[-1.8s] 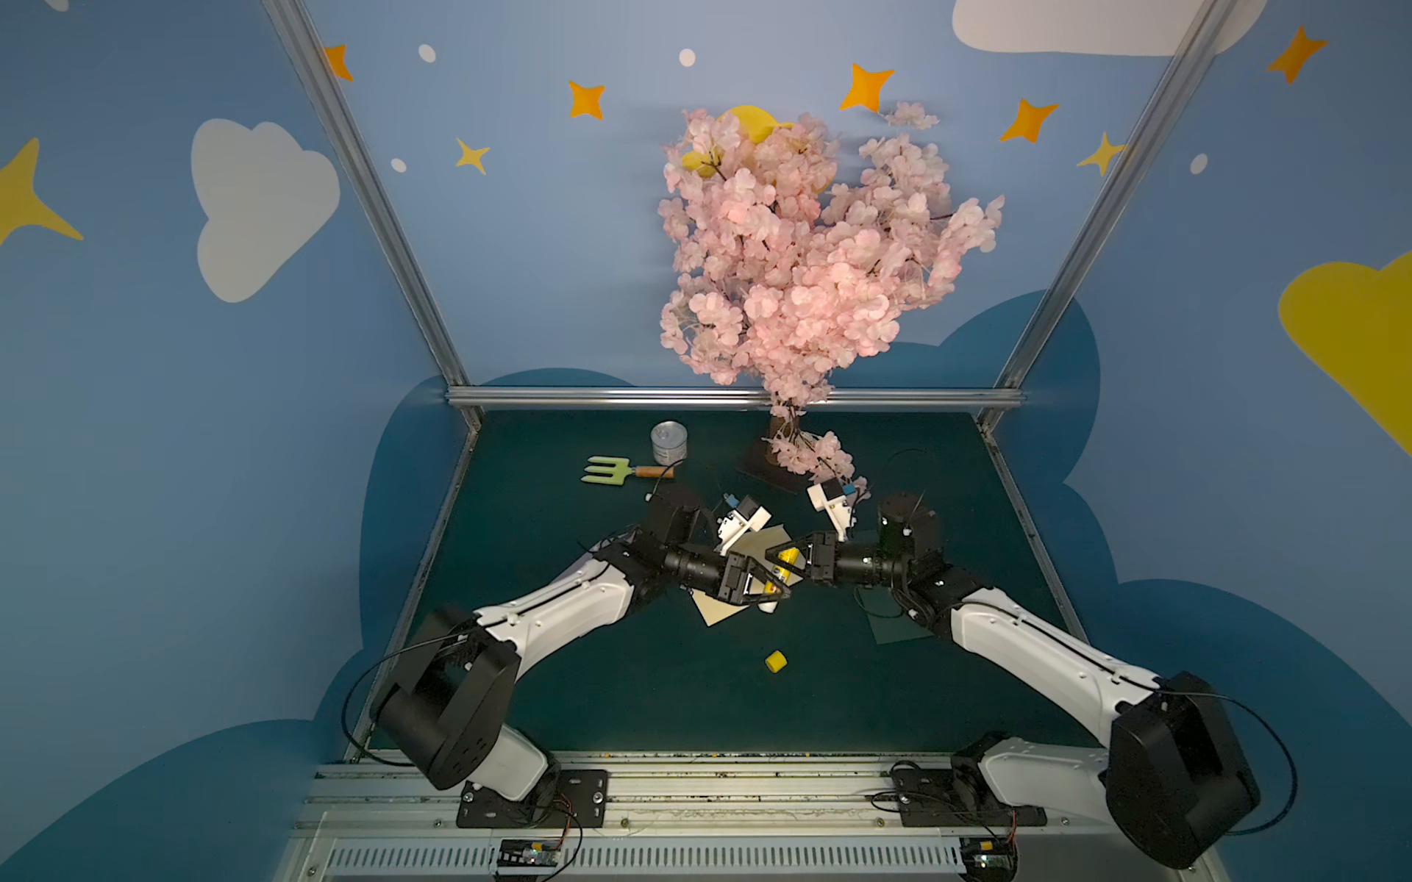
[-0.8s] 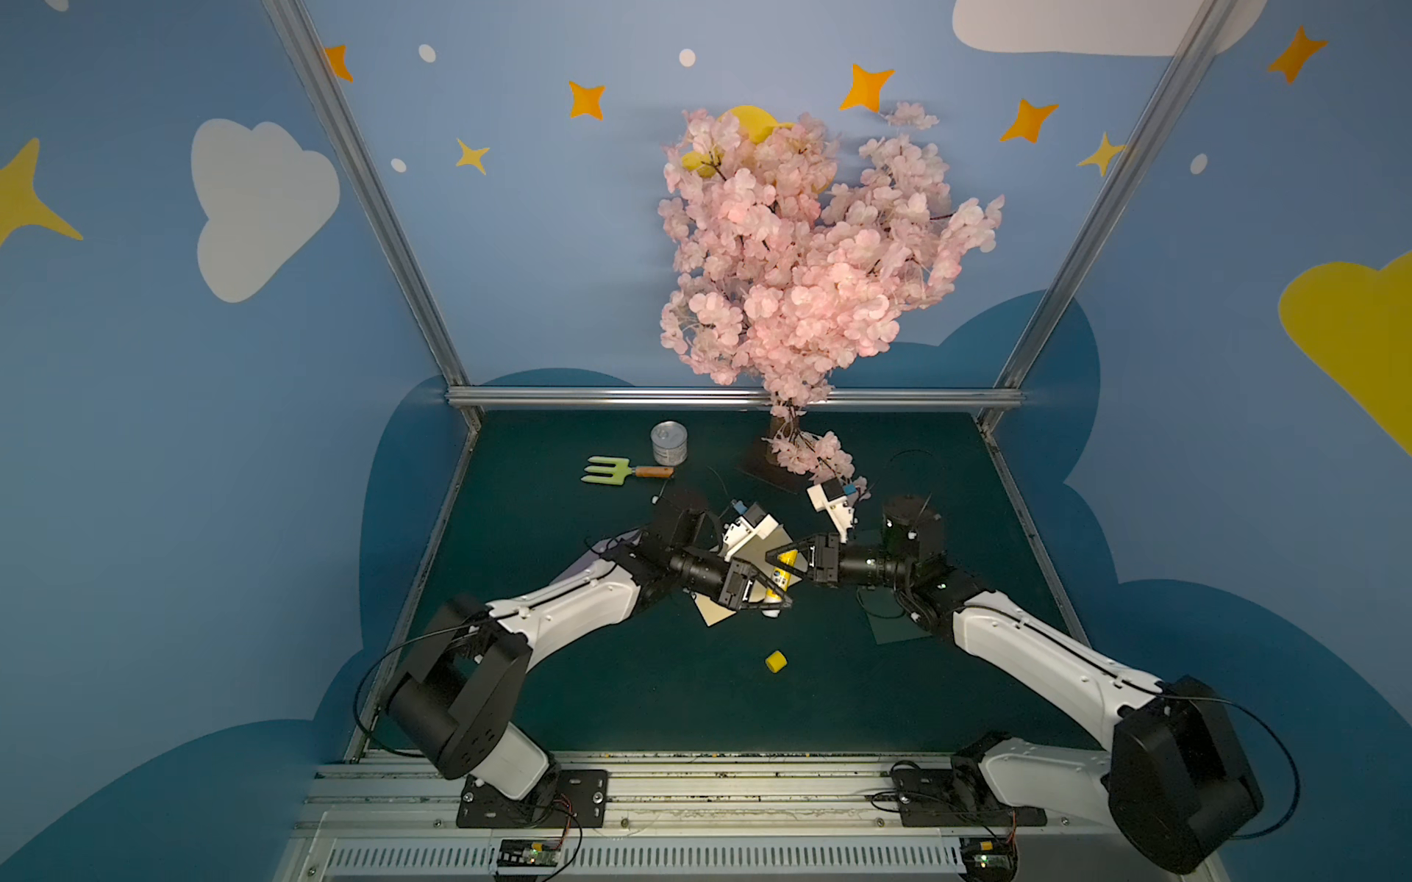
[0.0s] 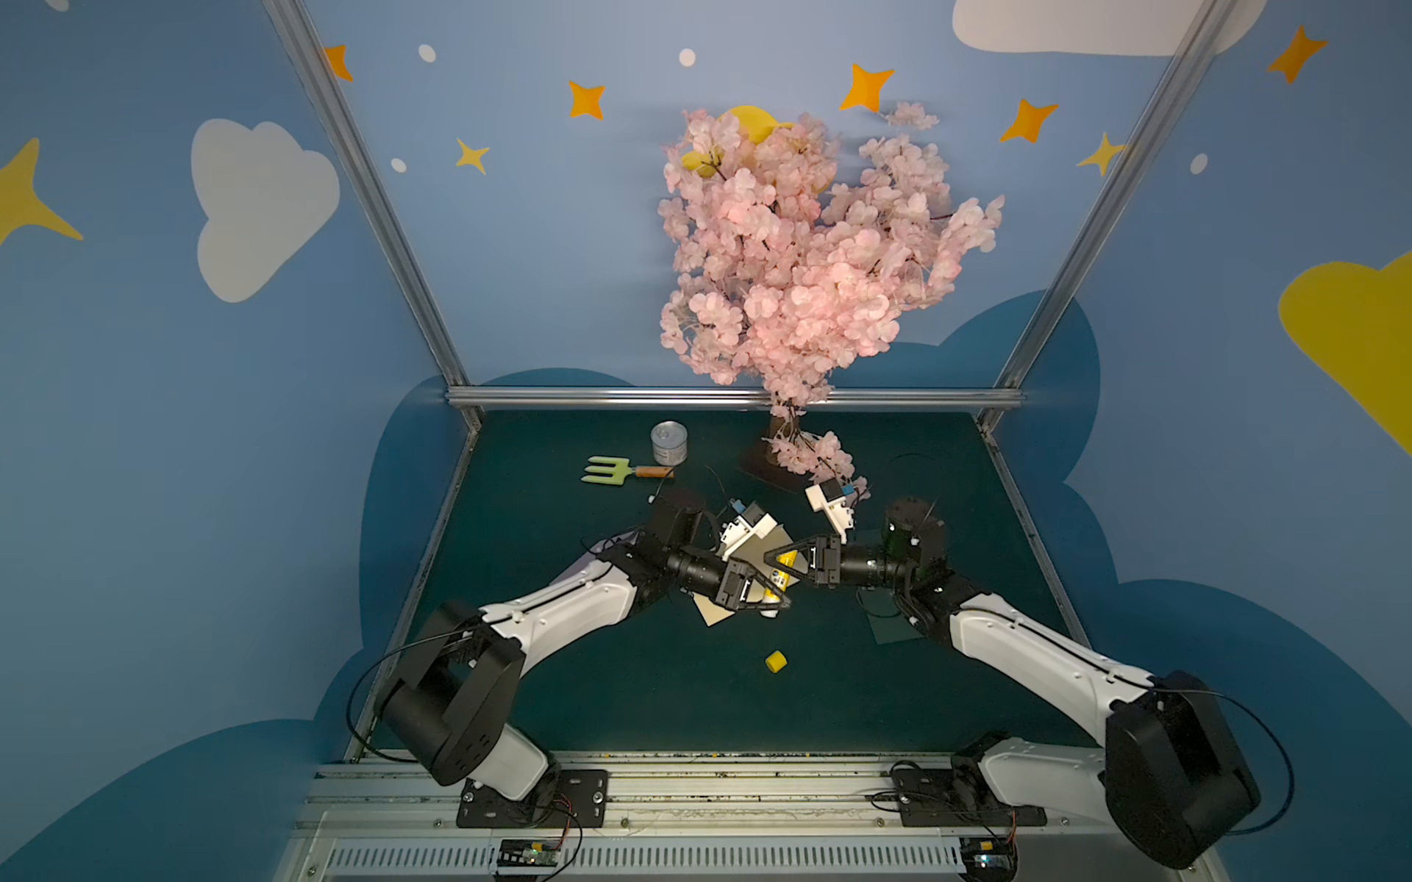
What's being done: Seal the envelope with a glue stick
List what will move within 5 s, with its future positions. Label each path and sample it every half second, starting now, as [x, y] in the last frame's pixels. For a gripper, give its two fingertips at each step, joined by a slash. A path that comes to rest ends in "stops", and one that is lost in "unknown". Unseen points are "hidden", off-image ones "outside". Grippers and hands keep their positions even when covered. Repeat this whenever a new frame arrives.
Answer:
yellow and white glue stick: [779, 582] [803, 567] [837, 565] [896, 578] [905, 582] [964, 600] [955, 582] [973, 558] [953, 529] [943, 523] [931, 523]
pink blossom branch: [819, 465] [819, 465] [819, 465] [819, 465] [819, 465] [823, 456] [827, 452] [808, 454] [785, 450] [772, 440] [743, 427]
left gripper: [790, 600]/[783, 609] [766, 569]/[761, 578] [760, 572]/[755, 581] [790, 576]/[783, 584] [816, 556]/[810, 564] [860, 560]/[854, 569] [878, 560]/[871, 569] [863, 562]/[856, 571] [836, 558]/[830, 567] [823, 548]/[814, 559] [763, 537]/[753, 548]
right gripper: [766, 553]/[779, 569] [794, 542]/[805, 558] [843, 547]/[843, 565] [900, 562]/[905, 578] [911, 567]/[918, 582] [971, 584]/[977, 604] [964, 569]/[968, 589] [980, 545]/[984, 564] [962, 516]/[968, 534] [950, 510]/[957, 528] [939, 507]/[946, 525]

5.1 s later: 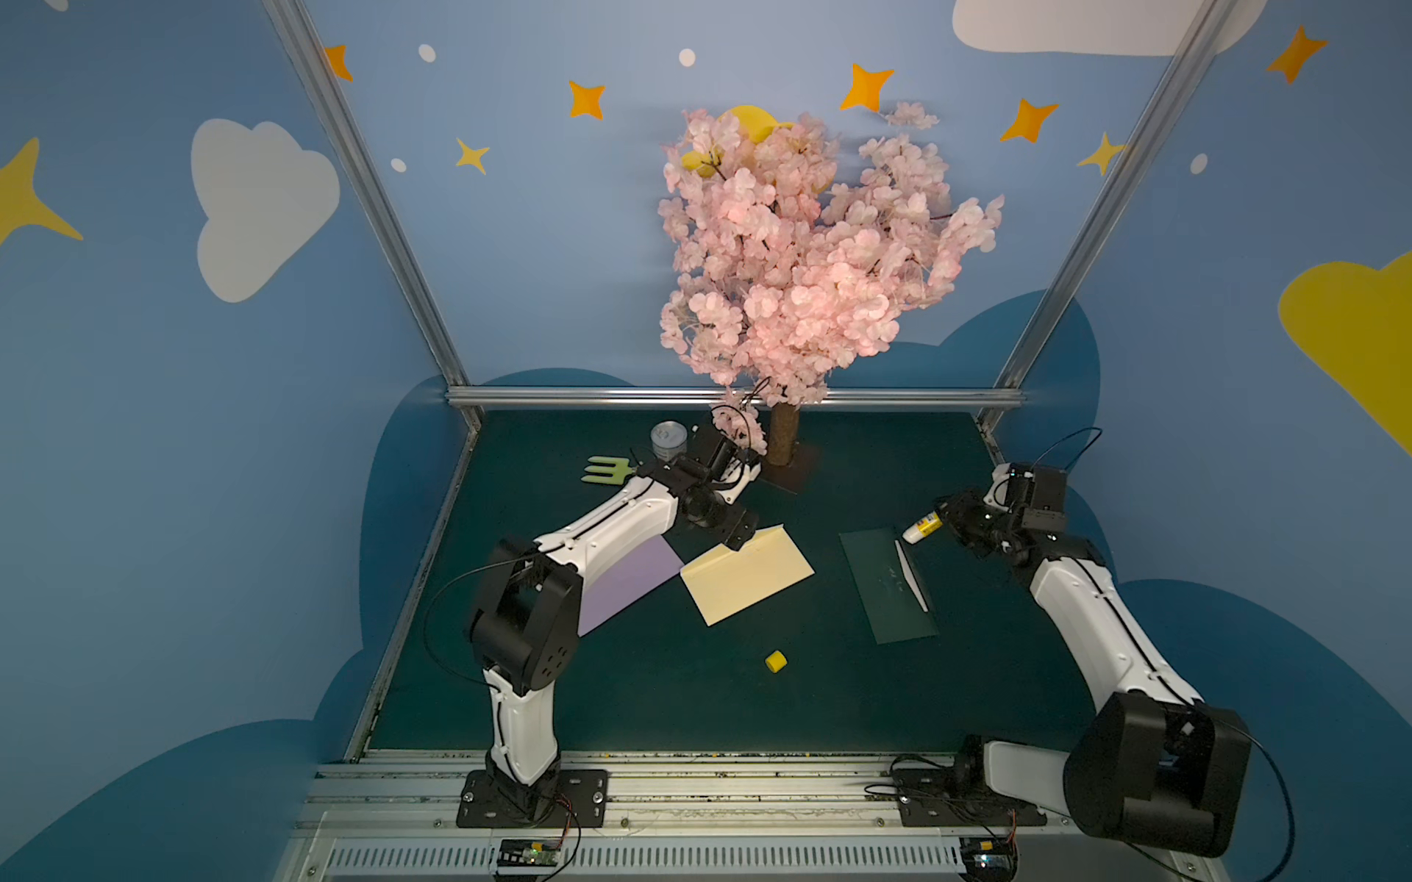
yellow and white glue stick: [929, 523] [924, 525] [923, 532] [926, 534] [939, 539] [979, 557] [950, 552] [909, 523] [878, 503] [929, 494] [937, 520]
pink blossom branch: [739, 426] [739, 437] [740, 439] [737, 437] [743, 430] [767, 435] [768, 441] [758, 437] [766, 439] [792, 445] [816, 441]
left gripper: [755, 536]/[744, 547] [739, 549]/[728, 560] [735, 546]/[724, 557] [731, 540]/[720, 551] [757, 537]/[748, 547] [838, 533]/[829, 542] [836, 542]/[827, 552] [816, 537]/[807, 547] [815, 543]/[806, 553] [852, 550]/[841, 561] [884, 534]/[873, 543]
right gripper: [938, 507]/[944, 525] [931, 509]/[940, 527] [930, 517]/[939, 534] [933, 519]/[941, 537] [948, 524]/[954, 543] [992, 546]/[994, 564] [962, 540]/[965, 558] [916, 509]/[924, 525] [879, 487]/[892, 497] [936, 477]/[947, 491] [946, 508]/[954, 526]

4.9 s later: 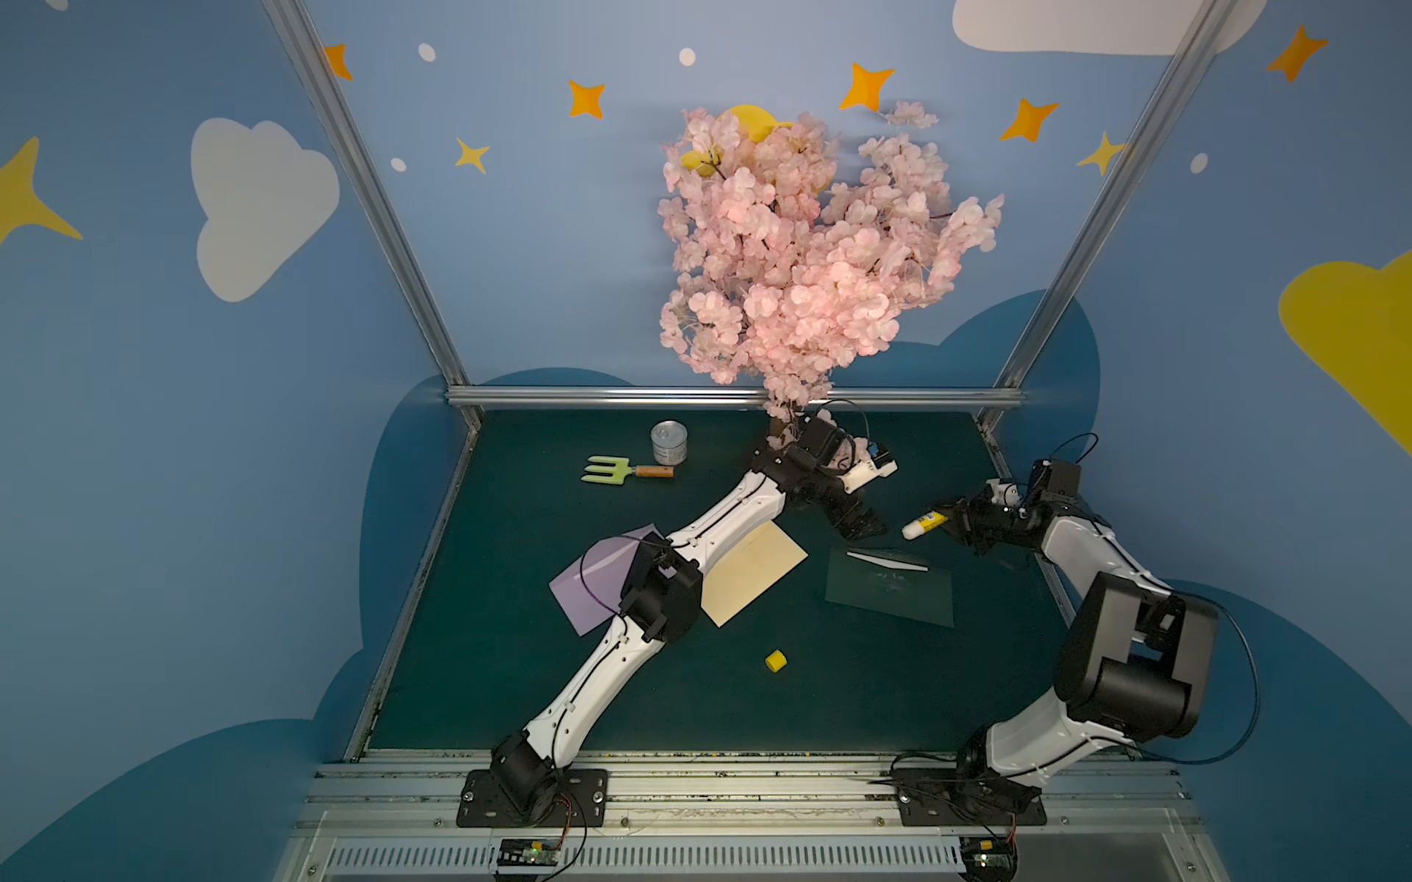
yellow and white glue stick: [931, 520] [960, 520] [959, 517] [958, 516] [945, 523] [911, 560] hidden hidden [852, 609] [847, 605] [847, 596]
dark green envelope: [889, 589] [889, 589] [890, 589] [892, 589] [888, 593] [868, 607] [858, 621] [850, 632] [845, 637] [835, 634] [824, 625]
pink blossom branch: [812, 437] [832, 461] [845, 459] [849, 459] [841, 460] [825, 465] [812, 469] [802, 472] [800, 472] [794, 471] [788, 468]
left gripper: [883, 527]/[871, 536] [891, 564]/[880, 573] [897, 555]/[886, 566] [887, 558]/[876, 569] [871, 559]/[860, 570] [853, 570]/[842, 580] [843, 585]/[833, 595] [837, 597]/[827, 606] [838, 602]/[827, 611] [827, 598]/[816, 608] [813, 590]/[802, 601]
right gripper: [940, 507]/[949, 525] [973, 512]/[975, 529] [971, 508]/[973, 525] [971, 509]/[970, 524] [954, 511]/[961, 524] [903, 552]/[915, 563] [879, 575]/[886, 590] [860, 593]/[866, 609] [851, 597]/[862, 612] [840, 596]/[855, 608] [839, 590]/[853, 601]

